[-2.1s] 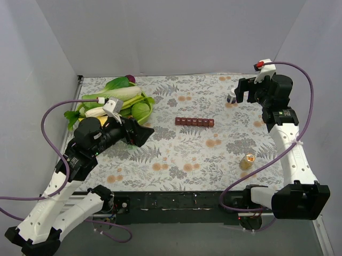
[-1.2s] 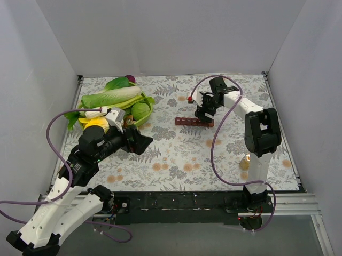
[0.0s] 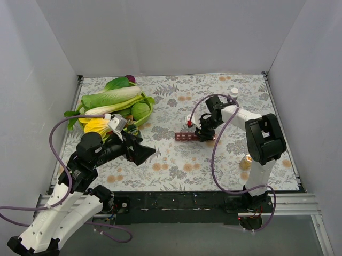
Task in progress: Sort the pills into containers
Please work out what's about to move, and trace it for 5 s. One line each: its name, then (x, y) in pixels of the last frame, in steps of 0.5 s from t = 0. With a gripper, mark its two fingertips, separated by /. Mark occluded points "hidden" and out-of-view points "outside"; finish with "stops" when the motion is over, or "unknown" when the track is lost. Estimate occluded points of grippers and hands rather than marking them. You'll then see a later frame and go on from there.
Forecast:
dark red weekly pill organizer: (195, 137) (201, 156) (201, 158) stops
robot's left gripper: (143, 139)/(156, 149) (164, 149)/(171, 168) (179, 152)/(185, 171) (185, 151)/(189, 171) (191, 151)/(194, 169) (195, 155)/(197, 166) (195, 157)/(197, 165) (195, 158)/(197, 165) (193, 156)/(196, 163) (190, 148)/(196, 156) (191, 150)/(196, 166)
robot's right gripper: (200, 141)/(200, 134) (208, 161)/(206, 153) (208, 163)/(206, 153) (213, 164)/(211, 153) stops

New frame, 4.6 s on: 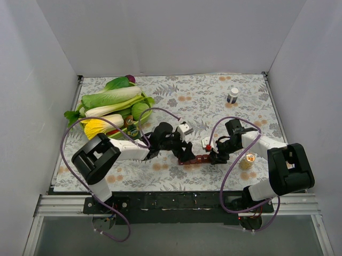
clear bottle of yellow pills: (247, 162) (247, 162) (247, 162) (247, 162) (247, 162) (247, 162) (247, 162) (247, 162) (247, 162) (245, 160) (219, 156)
robot's left gripper: (189, 147)/(196, 158) (191, 152)/(196, 168) (191, 150)/(196, 162) (189, 148)/(195, 158) (186, 142)/(193, 148) (183, 135)/(194, 143) (172, 109)/(188, 118) (159, 131)/(172, 142) (159, 139)/(170, 149) (165, 146)/(172, 159) (182, 151)/(186, 171)
robot's right gripper: (212, 163)/(210, 155) (211, 163)/(210, 155) (211, 163)/(210, 155) (211, 162)/(210, 154) (211, 161)/(210, 154) (212, 163)/(210, 150) (213, 147)/(213, 131) (243, 148)/(253, 133) (245, 163)/(254, 153) (246, 162)/(251, 156) (224, 152)/(225, 144)

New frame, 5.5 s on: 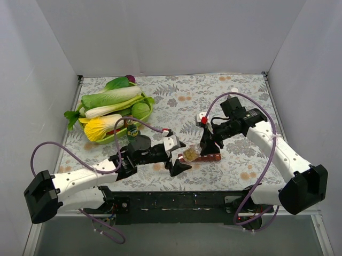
clear bottle of yellow pills: (192, 153) (190, 153) (188, 152) (187, 152) (186, 152) (186, 154) (185, 151) (184, 148) (186, 152) (188, 158) (186, 157)
small orange bottle cap: (200, 149) (198, 147) (196, 146) hidden hidden (192, 149) (191, 145) (190, 141) (191, 145) (193, 153) (190, 152)
robot's left gripper: (186, 146)/(192, 167) (189, 147)/(194, 157) (188, 151)/(193, 161) (186, 151)/(192, 159) (186, 153)/(192, 161) (184, 164)/(186, 173) (182, 150)/(187, 159) (184, 148)/(189, 156) (185, 151)/(190, 160) (188, 163)/(190, 172) (185, 161)/(188, 170)
robot's right gripper: (200, 153)/(199, 146) (196, 152)/(195, 145) (195, 155)/(194, 140) (190, 149)/(192, 141) (190, 151)/(190, 145) (190, 165)/(185, 154) (190, 154)/(190, 140) (186, 149)/(189, 142) (189, 151)/(189, 145) (195, 166)/(187, 151) (202, 155)/(198, 134)

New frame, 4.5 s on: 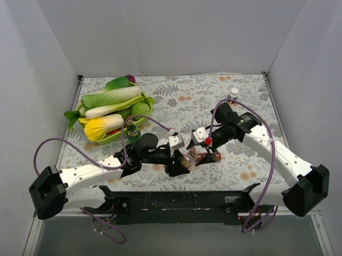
clear bottle of yellow pills: (189, 158) (185, 157) (184, 151) (183, 149) (184, 151) (185, 157) (186, 158) (184, 154) (184, 154) (183, 159) (183, 162)
small orange bottle cap: (193, 154) (190, 152) (188, 146) hidden (189, 146) (190, 151) hidden hidden (188, 148) (189, 152) (190, 151)
robot's left gripper: (188, 162)/(190, 171) (184, 160)/(188, 169) (181, 150)/(186, 159) (181, 150)/(186, 158) (183, 150)/(189, 158) (184, 162)/(187, 171) (182, 157)/(186, 166) (181, 154)/(187, 163) (183, 153)/(188, 162) (183, 164)/(186, 174) (182, 163)/(184, 173)
robot's right gripper: (195, 165)/(187, 149) (202, 154)/(199, 133) (195, 155)/(194, 143) (185, 146)/(189, 140) (187, 143)/(189, 141) (191, 161)/(187, 153) (191, 155)/(187, 137) (185, 148)/(191, 140) (185, 148)/(187, 144) (189, 162)/(184, 154) (190, 157)/(184, 149)

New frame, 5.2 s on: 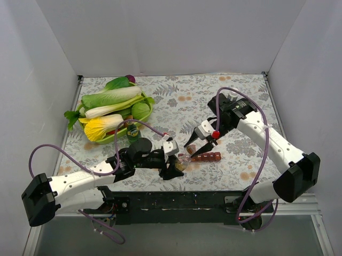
small orange bottle cap: (191, 149) (224, 130) hidden (243, 141) (243, 141) (243, 141) hidden hidden hidden hidden hidden
robot's left gripper: (181, 164)/(184, 174) (175, 164)/(178, 174) (175, 167)/(178, 176) (174, 167)/(177, 177) (176, 167)/(179, 176) (177, 166)/(180, 175) stops
robot's right gripper: (189, 156)/(184, 147) (220, 132)/(223, 126) (237, 142)/(242, 139) (236, 147)/(247, 138) (226, 145)/(231, 132) (209, 157)/(207, 139) (198, 164)/(193, 144) (193, 165)/(185, 145) (188, 168)/(179, 150) (184, 167)/(179, 157) (183, 166)/(180, 159)

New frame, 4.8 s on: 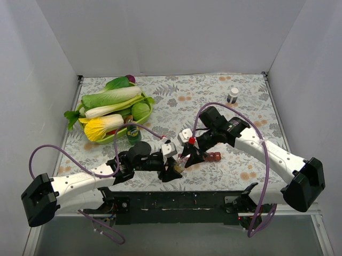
clear bottle of yellow pills: (180, 165) (179, 163) (179, 162) (171, 154) (154, 116) (157, 104) (155, 126) (164, 150) (177, 157) (182, 154) (183, 151)
robot's left gripper: (179, 166)/(182, 175) (178, 157)/(183, 173) (180, 161)/(183, 172) (178, 160)/(181, 169) (160, 106)/(166, 116) (152, 85)/(157, 97) (159, 117)/(161, 128) (172, 150)/(174, 160) (180, 156)/(182, 164) stops
robot's right gripper: (183, 165)/(180, 159) (184, 163)/(182, 156) (184, 163)/(181, 156) (189, 165)/(182, 148) (205, 141)/(208, 124) (205, 138)/(210, 122) (209, 135)/(216, 119) (213, 143)/(220, 128) (214, 144)/(221, 129) (216, 144)/(224, 129) (217, 144)/(224, 130)

